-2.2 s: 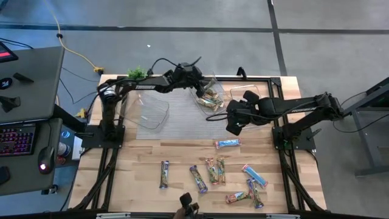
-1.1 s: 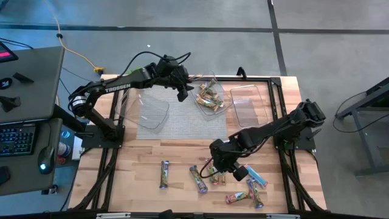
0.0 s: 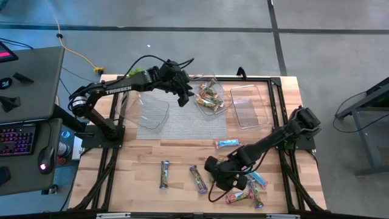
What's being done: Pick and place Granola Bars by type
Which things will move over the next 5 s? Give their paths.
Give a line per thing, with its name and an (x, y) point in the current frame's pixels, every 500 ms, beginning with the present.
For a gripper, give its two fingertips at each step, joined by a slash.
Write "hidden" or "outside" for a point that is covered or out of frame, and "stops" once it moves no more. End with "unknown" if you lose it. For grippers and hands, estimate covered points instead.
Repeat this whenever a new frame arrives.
green granola bar with tan ends: hidden hidden (221, 170) (221, 170) (221, 170) (221, 170) (220, 163) (216, 140) (209, 104) (205, 95) (205, 96)
pink-ended granola bar with blue back: (212, 171) (212, 171) (212, 171) (212, 171) (212, 171) (212, 171) (208, 169) (204, 167) stops
robot's left gripper: (192, 89)/(194, 94) (192, 89)/(194, 94) (192, 89)/(194, 94) (192, 89)/(194, 94) (191, 90)/(193, 95) (190, 91)/(192, 96) (190, 91)/(192, 96) (190, 91)/(192, 96) (188, 93)/(189, 98) (186, 98)/(187, 103) (174, 138)/(176, 143)
robot's right gripper: (221, 182)/(216, 179) (223, 184)/(218, 181) (220, 184)/(216, 181) (223, 186)/(219, 183) (224, 176)/(220, 174) (224, 176)/(221, 174) (215, 162)/(215, 162) (211, 111)/(211, 111) (209, 89)/(209, 89) (209, 94)/(210, 90) (201, 96)/(202, 91)

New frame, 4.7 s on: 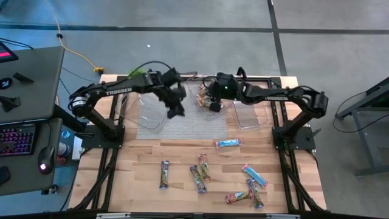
purple-ended granola bar: (164, 174) (164, 174) (164, 174) (164, 174) (164, 174) hidden hidden hidden hidden (156, 115) (156, 115)
robot's left gripper: (184, 112)/(185, 116) (170, 146)/(174, 151) (159, 168)/(165, 170) (163, 171)/(169, 174) (166, 172)/(166, 173) (163, 156)/(163, 156) (158, 109)/(158, 109) (152, 110)/(152, 110) (153, 106)/(156, 108) (177, 110)/(180, 113) (195, 156)/(194, 162)
robot's right gripper: (204, 94)/(205, 89) (201, 98)/(201, 93) (201, 102)/(201, 96) (201, 102)/(202, 97) (201, 103)/(202, 98) (201, 119)/(200, 114) (206, 145)/(204, 140) (212, 154)/(210, 149) stops

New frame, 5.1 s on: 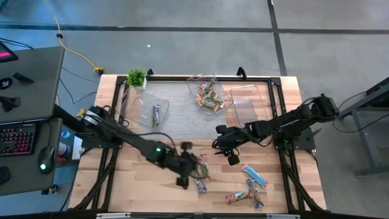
purple-ended granola bar: (198, 179) (198, 179) (198, 180) (197, 177) (189, 156) (180, 133) hidden (148, 115) stops
robot's left gripper: (197, 161)/(197, 167) (203, 170)/(199, 179) (200, 173)/(195, 181) (198, 173)/(195, 178) (186, 144)/(185, 145) (157, 102)/(158, 103) (146, 112)/(147, 112) (146, 110)/(150, 112) (152, 98)/(158, 100) (155, 94)/(160, 97) (155, 97)/(161, 100)
robot's right gripper: (214, 154)/(212, 149) (218, 156)/(216, 152) (218, 156)/(216, 152) (217, 156)/(216, 152) (217, 156)/(216, 152) (217, 156)/(216, 151) (217, 156)/(215, 151) (217, 156)/(216, 152) (222, 151)/(222, 146) (243, 165)/(243, 160) (255, 184)/(256, 180)

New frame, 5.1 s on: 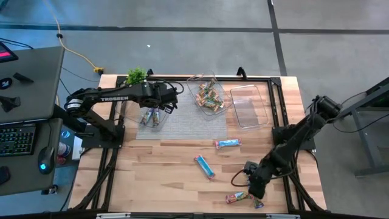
purple-ended granola bar: (255, 193) (255, 193) (255, 193) (226, 159) (197, 126) (173, 115) (150, 110) (150, 110) (151, 111) hidden (151, 111)
pink-ended granola bar: (239, 196) (239, 196) (237, 196) (228, 200) (218, 203) stops
robot's left gripper: (156, 98)/(162, 101) (159, 103)/(165, 106) (161, 105)/(166, 109) (162, 101)/(166, 106) (157, 94)/(161, 99) (148, 88)/(153, 93) (141, 85)/(147, 90) (141, 85)/(146, 90) (143, 91)/(148, 96) (175, 130)/(174, 137) (197, 147)/(194, 153)
robot's right gripper: (255, 189)/(257, 185) (254, 195)/(257, 191) (252, 192)/(255, 189) (234, 191)/(234, 191) (193, 131)/(193, 131) (163, 111)/(163, 111) (153, 108)/(153, 107) (152, 110)/(154, 105) (162, 106)/(163, 98) (204, 116)/(207, 106) (231, 136)/(232, 126)

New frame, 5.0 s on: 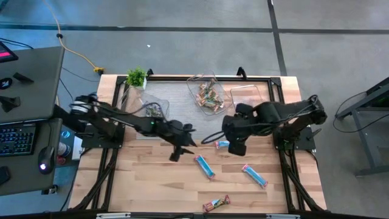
pink-ended granola bar with blue back: (205, 167) (205, 167) (205, 166) (215, 149) (225, 131) (230, 120) (235, 108) (241, 106) (246, 109) stops
robot's left gripper: (197, 147)/(194, 153) (204, 156)/(200, 161) (204, 159)/(201, 163) (211, 153)/(211, 153) (232, 118)/(232, 118) (240, 100)/(240, 100) (238, 100)/(238, 100) (238, 100)/(239, 103) (224, 90)/(224, 94) (201, 88)/(201, 93) (196, 97)/(196, 101)
robot's right gripper: (231, 136)/(232, 126) (237, 140)/(239, 131) (240, 142)/(242, 133) (247, 147)/(249, 138) (256, 154)/(260, 146) (248, 166)/(251, 159) (247, 168)/(250, 161) (239, 164)/(242, 156) (227, 153)/(230, 146) (222, 147)/(223, 140) (224, 148)/(224, 140)

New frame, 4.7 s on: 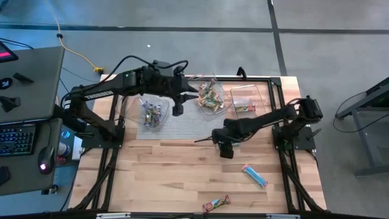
light blue granola bar: (227, 144) (227, 144) (229, 141) (235, 130) (243, 118) (246, 113) (244, 114) hidden (244, 114) stops
robot's left gripper: (198, 92)/(198, 96) (196, 99)/(195, 103) (196, 102)/(195, 107) stops
robot's right gripper: (222, 145)/(223, 138) (223, 146)/(224, 138) (224, 146)/(224, 144) (234, 120)/(235, 117) (244, 105)/(245, 103) (242, 112)/(243, 110) (240, 116)/(243, 111) (241, 131)/(243, 125) (253, 164)/(256, 159) (250, 172)/(253, 167) (247, 176)/(249, 172)

